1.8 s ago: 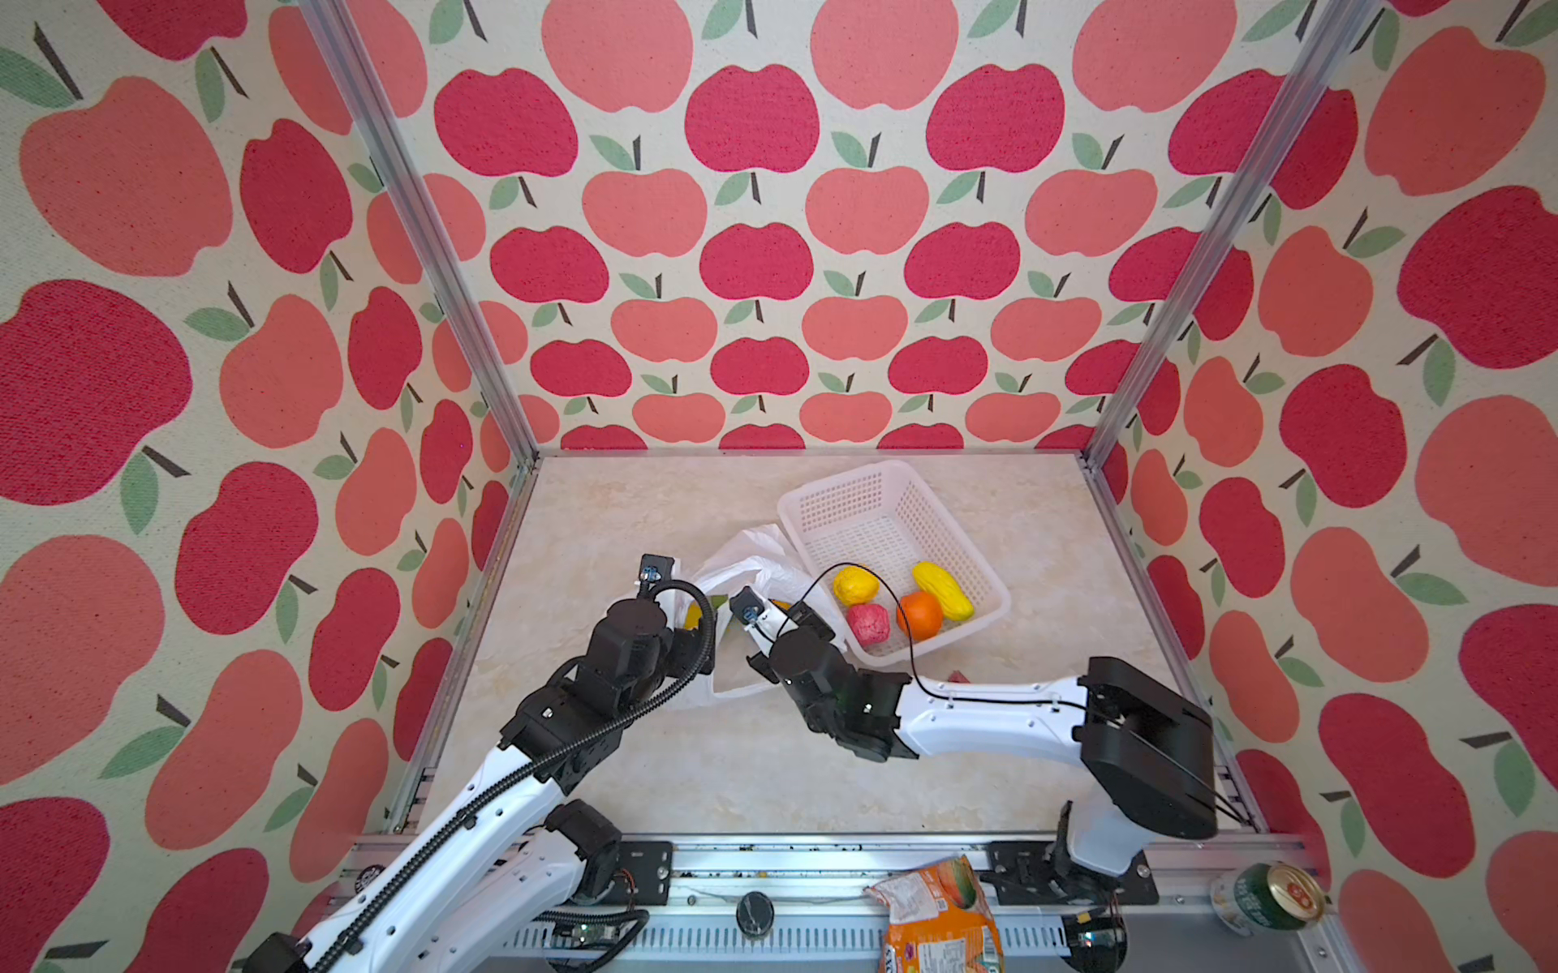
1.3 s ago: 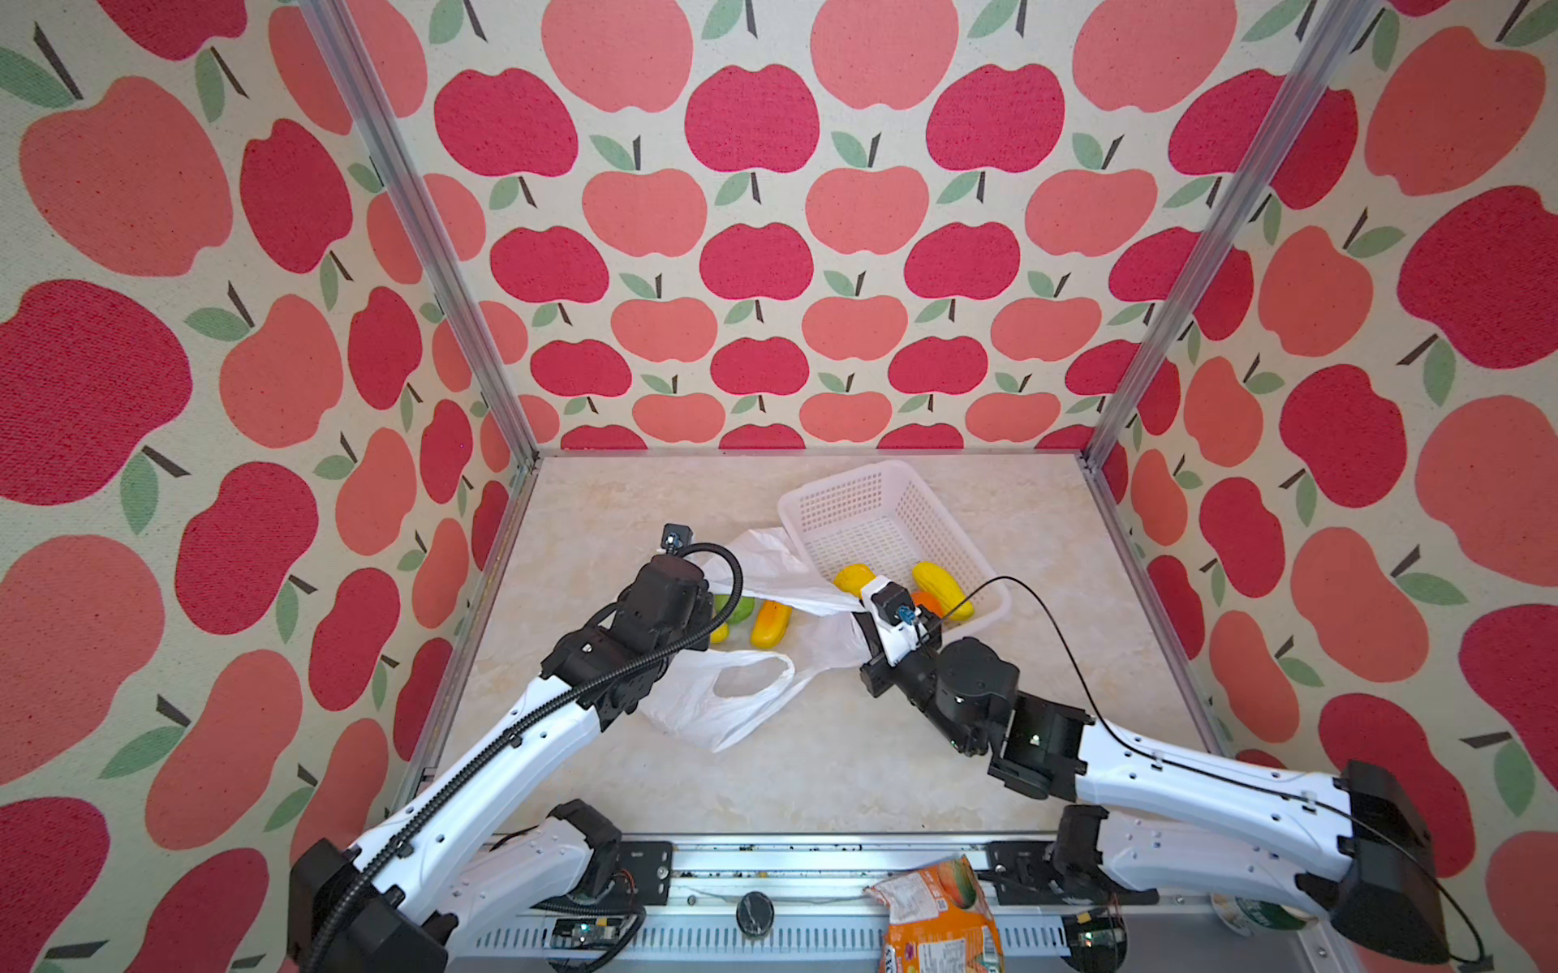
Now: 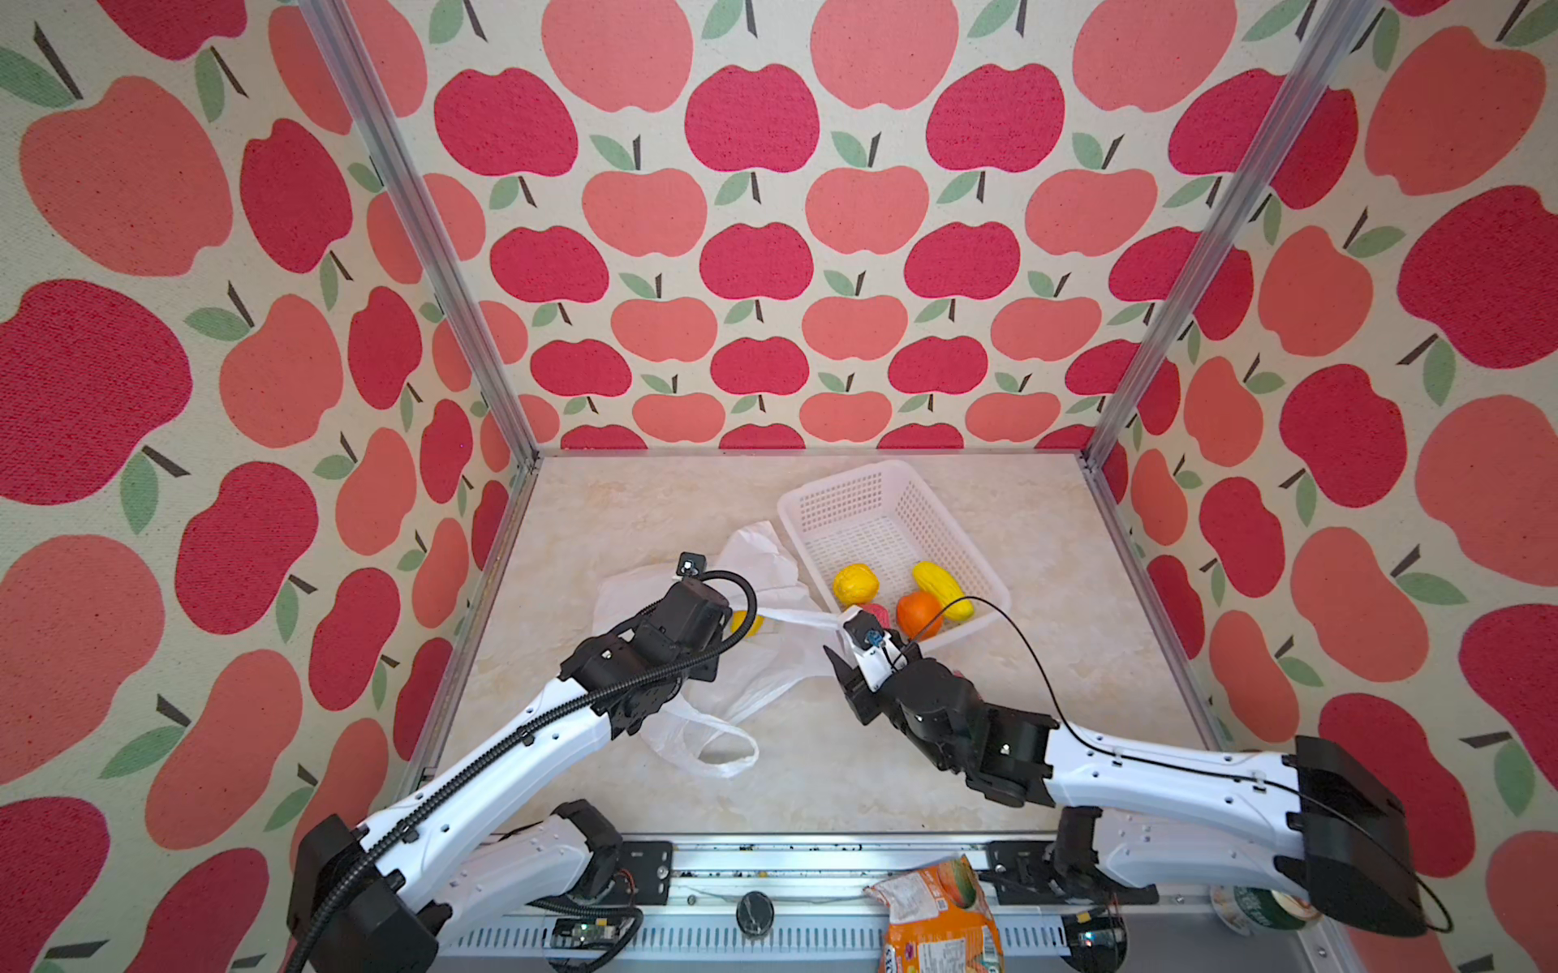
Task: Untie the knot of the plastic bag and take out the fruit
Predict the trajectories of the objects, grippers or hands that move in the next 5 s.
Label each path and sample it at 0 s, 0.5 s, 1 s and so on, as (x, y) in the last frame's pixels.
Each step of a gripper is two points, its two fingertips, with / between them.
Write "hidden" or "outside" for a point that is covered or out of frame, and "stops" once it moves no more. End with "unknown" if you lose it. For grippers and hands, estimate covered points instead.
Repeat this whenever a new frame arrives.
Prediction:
long orange-yellow fruit: (743, 623) (740, 624) (738, 625) (738, 625) (750, 615) hidden hidden hidden hidden (717, 675) (770, 648)
left gripper: (708, 618)/(716, 620) (696, 618)/(704, 620) (686, 618)/(693, 620) (684, 618)/(691, 620) (703, 601)/(710, 603) (690, 608)/(697, 611) (692, 611)/(700, 613) (688, 609)/(695, 611) stops
right gripper: (823, 647)/(842, 630) (765, 712)/(785, 688) (722, 749)/(744, 722) (739, 683)/(761, 667) (729, 664)/(755, 643) (720, 640)/(747, 620) (720, 619)/(747, 604) (724, 619)/(749, 603) (724, 645)/(747, 630) (715, 693)/(737, 677) (773, 679)/(799, 660)

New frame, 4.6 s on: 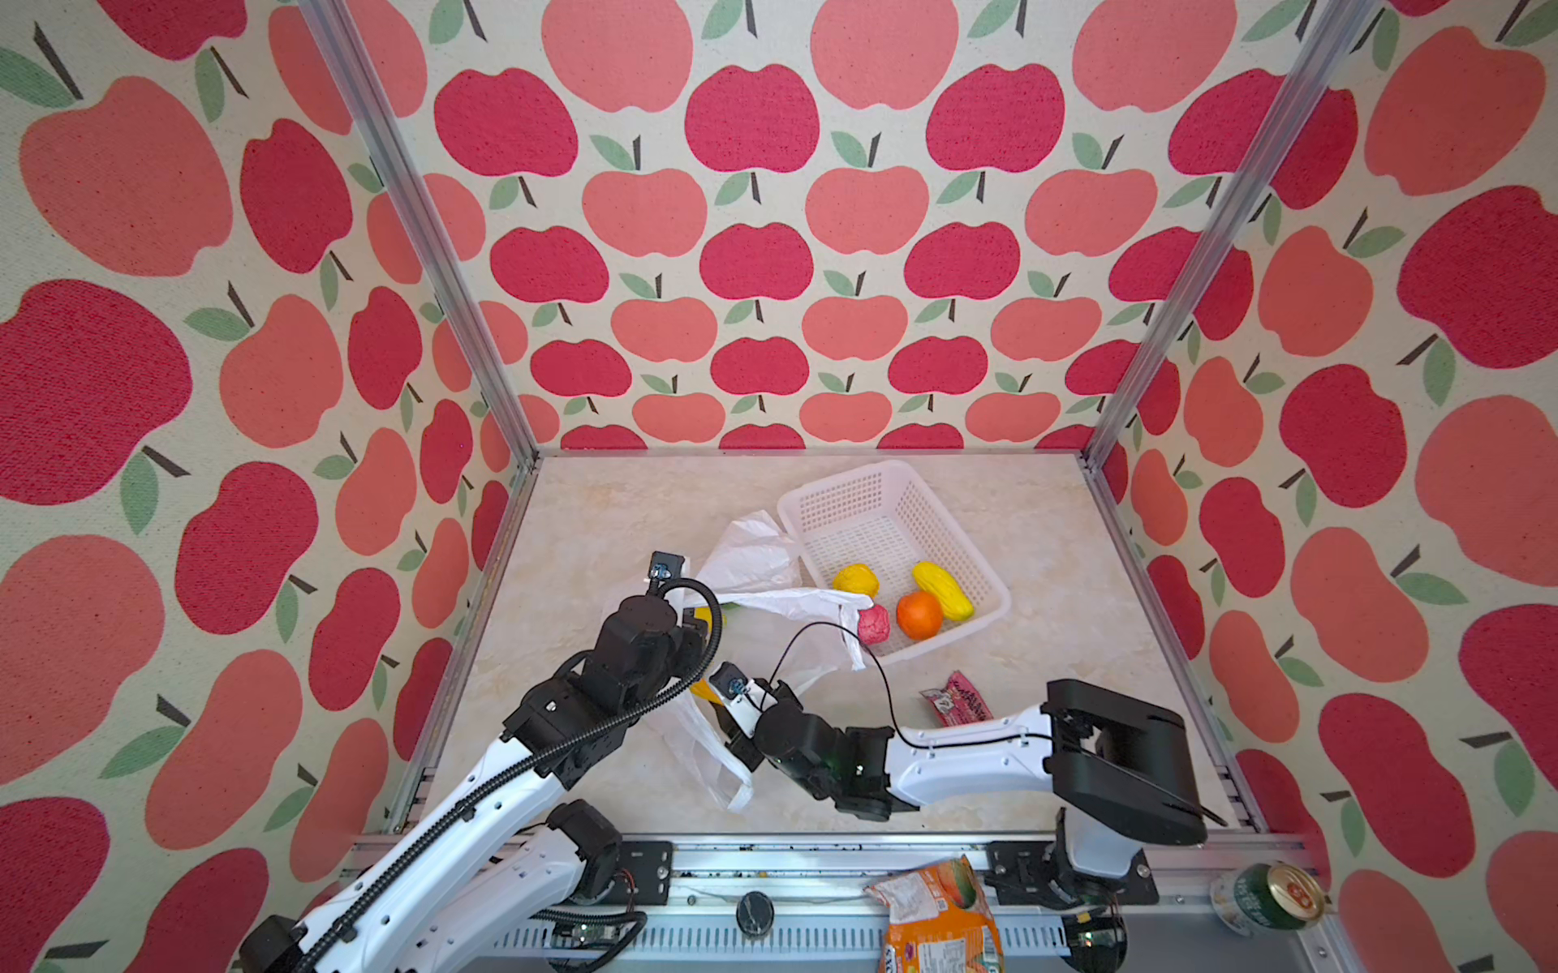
long orange-yellow fruit: (713, 691) (784, 637) (964, 555) (927, 562) (889, 566) stops
right gripper: (711, 708)/(733, 691) (789, 671)/(815, 652) (952, 584)/(988, 579) (920, 581)/(947, 574) (882, 575)/(908, 566) (872, 574)/(903, 564) (887, 578)/(919, 570) (850, 620)/(884, 599) (789, 657)/(821, 635) (751, 685)/(785, 664) (731, 703)/(763, 677)

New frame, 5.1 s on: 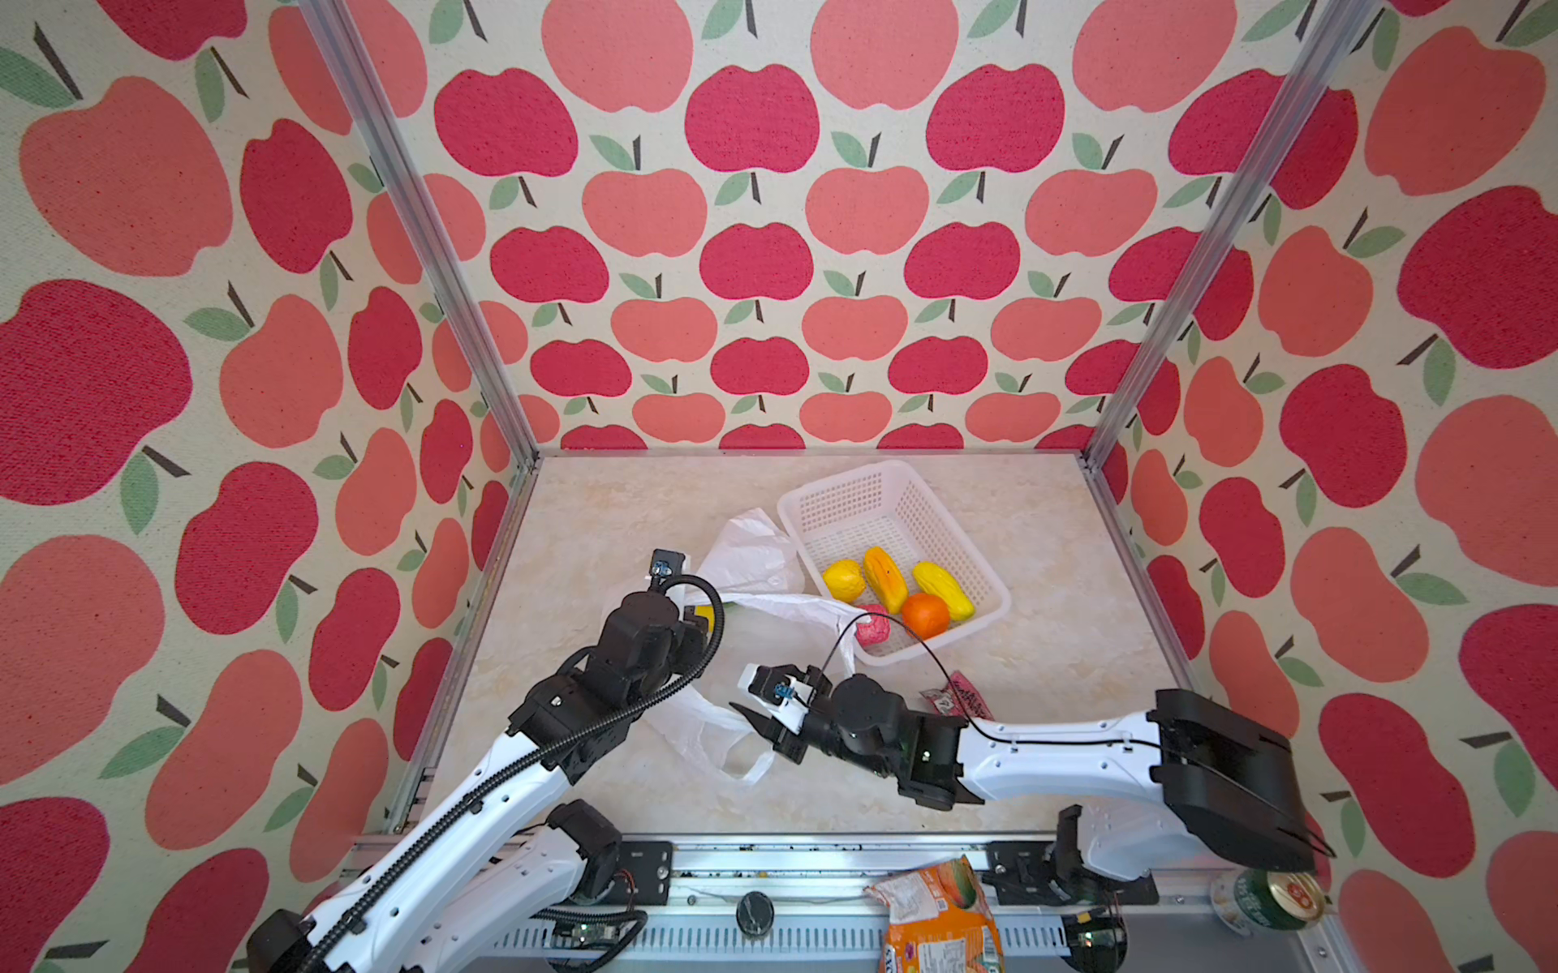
white plastic bag: (743, 649) (743, 649) (741, 649) (733, 646) (722, 642) stops
right gripper: (728, 705)/(760, 679) (735, 674)/(762, 651) (720, 675)/(746, 650) (696, 677)/(720, 648) (693, 656)/(717, 626) (695, 660)/(717, 631) (680, 671)/(703, 640) (665, 681)/(689, 649) (671, 641)/(697, 615) (678, 644)/(704, 620) (702, 665)/(736, 640)

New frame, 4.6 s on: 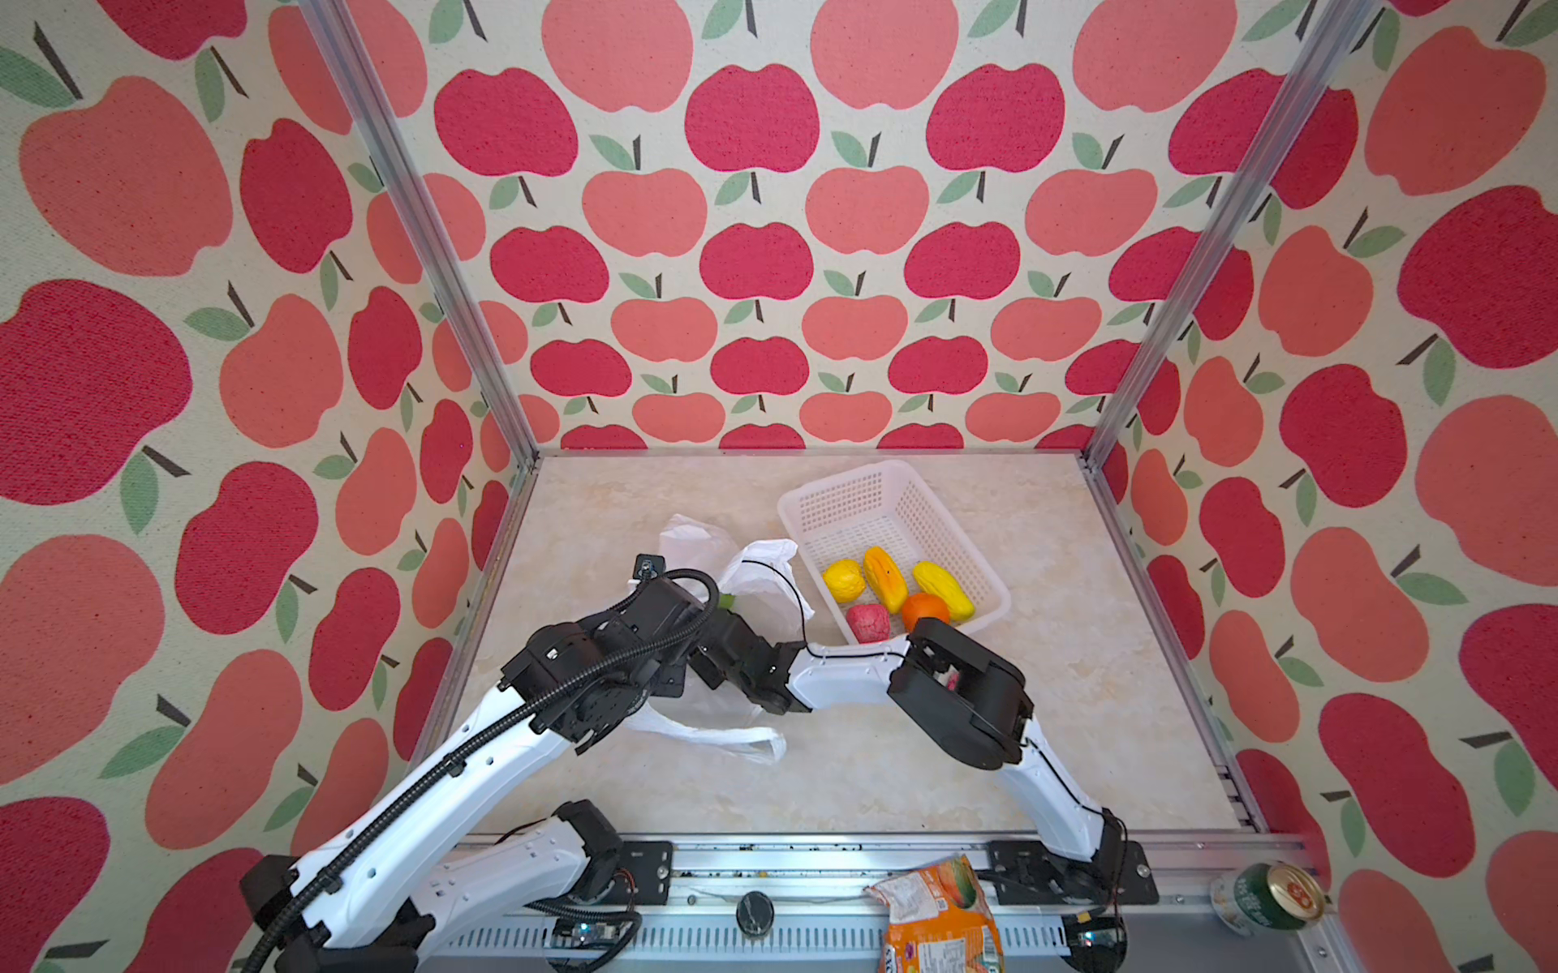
round yellow peach: hidden hidden (772, 679) (901, 596) (920, 577) hidden hidden hidden hidden (906, 567) (906, 567)
right gripper: (679, 647)/(706, 623) (707, 669)/(744, 645) (735, 691)/(781, 667) (869, 596)/(908, 572) (887, 577)/(926, 566) (863, 579)/(899, 564) (874, 572)/(910, 559) (887, 558)/(923, 550) (892, 558)/(928, 552) (857, 592)/(889, 581) (759, 676)/(785, 651)

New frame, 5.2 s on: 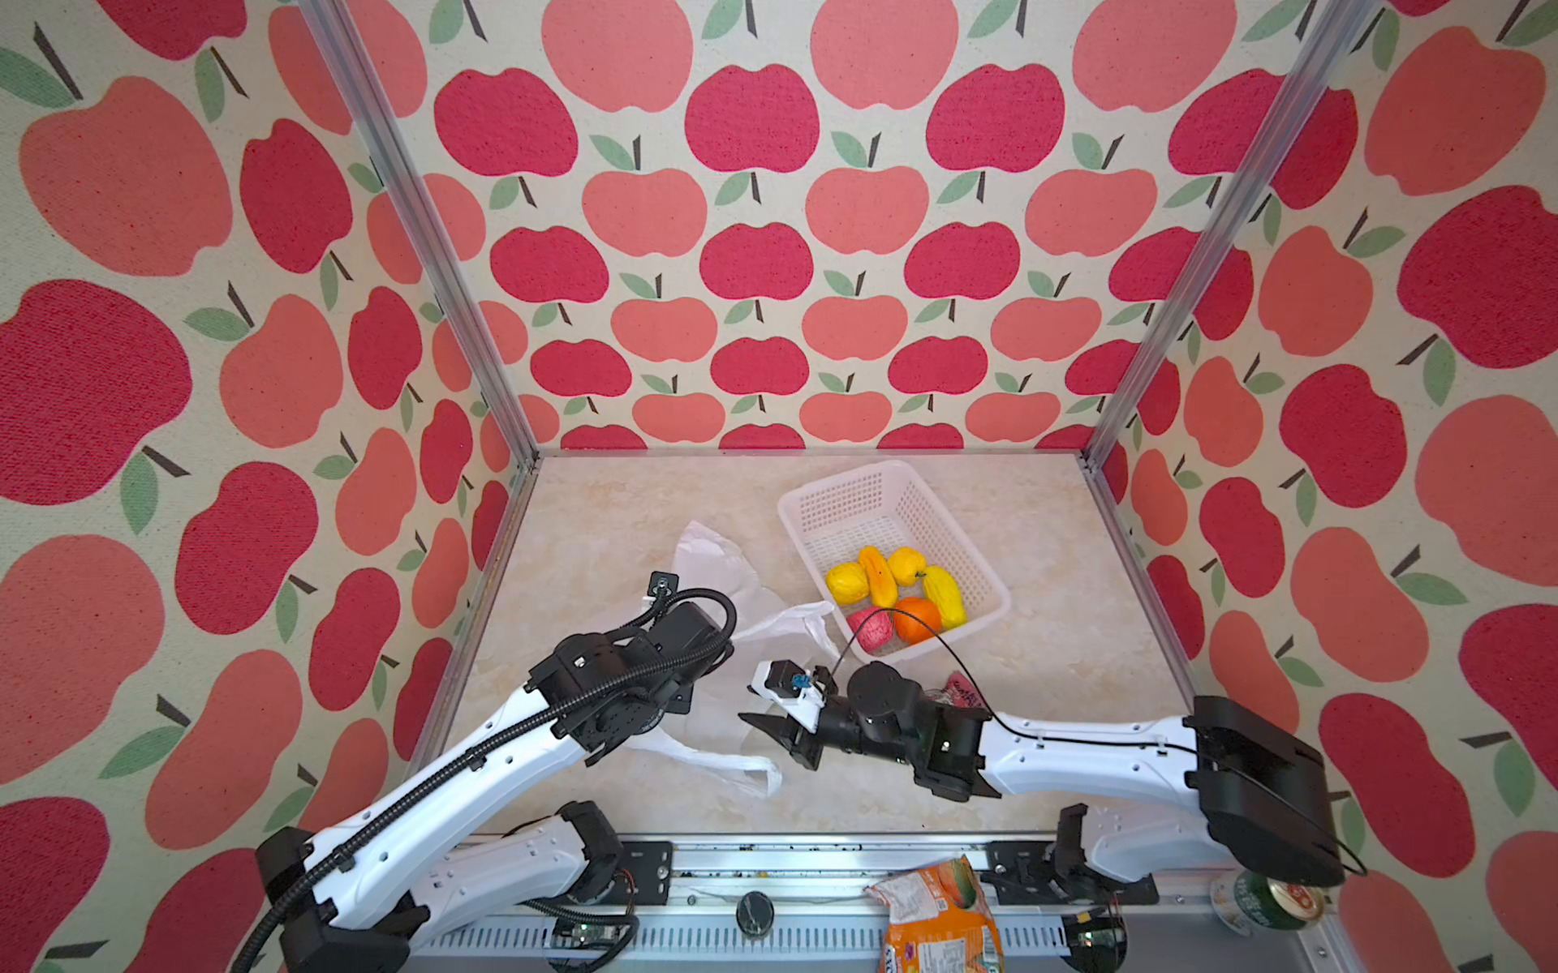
white plastic bag: (725, 659) (721, 659) (698, 670) (685, 676) (692, 667) (707, 649) (720, 641) (730, 641) (738, 641) (736, 632) (744, 629)
left gripper: (686, 645)/(694, 647) (677, 635)/(684, 637) (628, 656)/(635, 659) (610, 661)/(617, 664) (632, 646)/(640, 648) (651, 645)/(659, 647) (663, 656)/(670, 658) (657, 656)/(664, 658) (652, 645)/(660, 648) (661, 645)/(668, 647) (676, 642)/(683, 645)
right gripper: (738, 715)/(762, 688) (704, 737)/(716, 708) (662, 751)/(675, 715) (642, 730)/(659, 694) (653, 669)/(680, 642) (672, 643)/(701, 621) (690, 637)/(720, 614) (712, 636)/(740, 612) (723, 635)/(751, 615) (702, 618)/(734, 600) (714, 613)/(746, 594)

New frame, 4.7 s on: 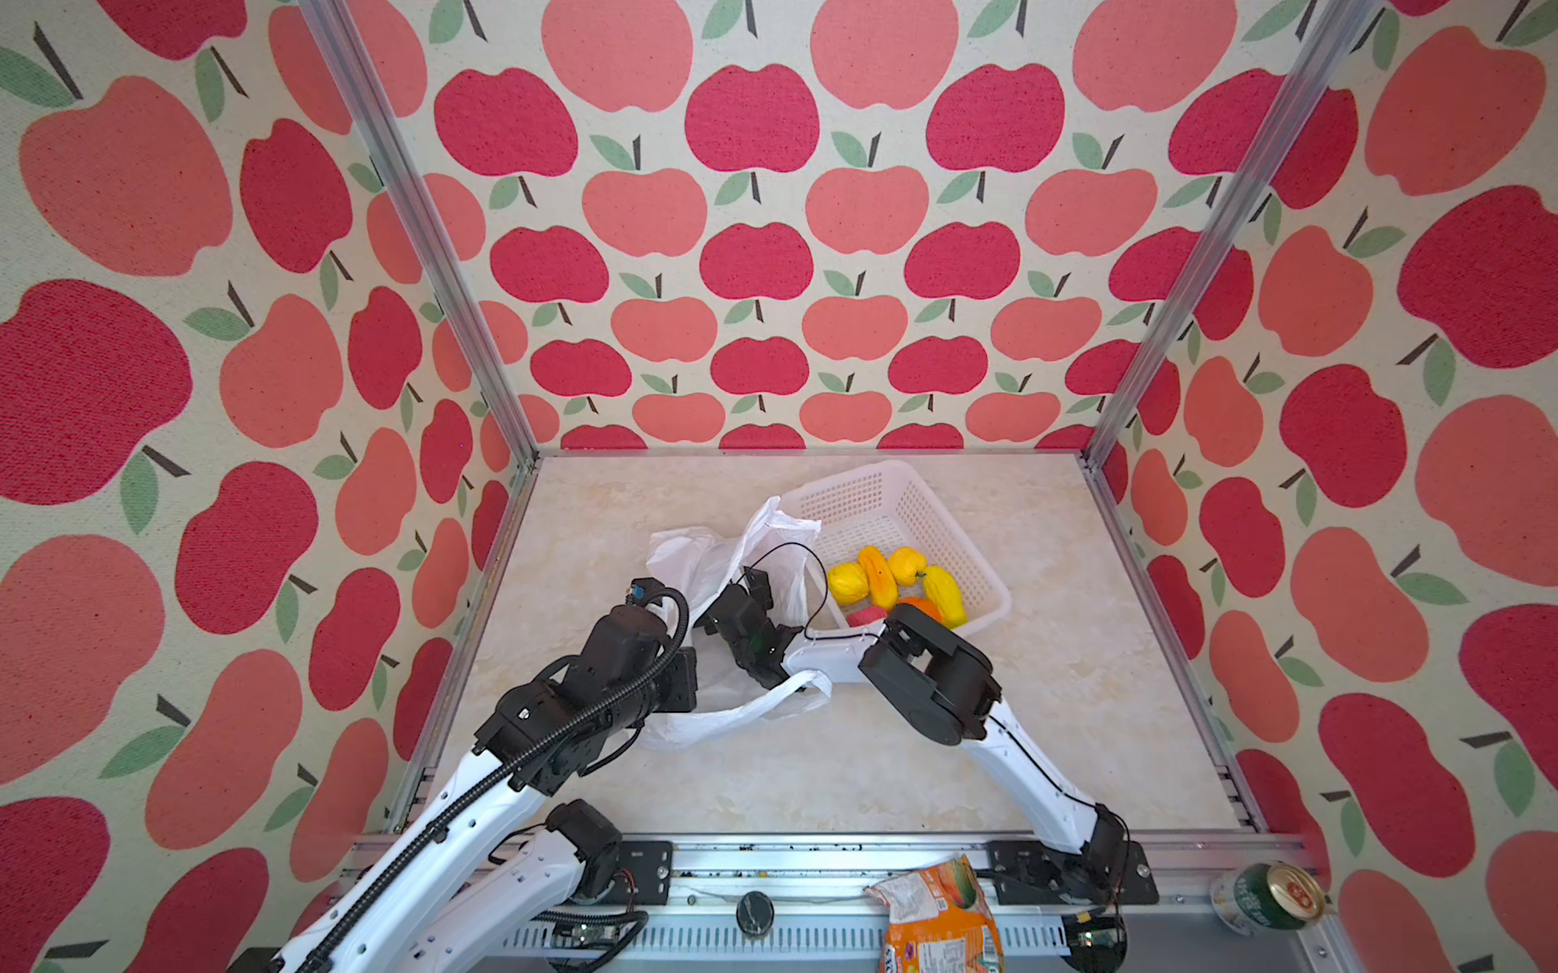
round yellow peach: (906, 567) (906, 567) (906, 567) (906, 567) (905, 563) (901, 545) (898, 529) stops
green fruit: hidden hidden hidden hidden (921, 517) (912, 537) (905, 552) stops
right gripper: (701, 611)/(733, 589) (723, 615)/(755, 597) (780, 594)/(815, 576) (846, 567)/(884, 548) (897, 546)/(938, 527) (892, 552)/(929, 537) (888, 558)/(922, 546) (884, 562)/(920, 550) (791, 647)/(818, 625) (701, 647)/(725, 623) (679, 649)/(706, 625)

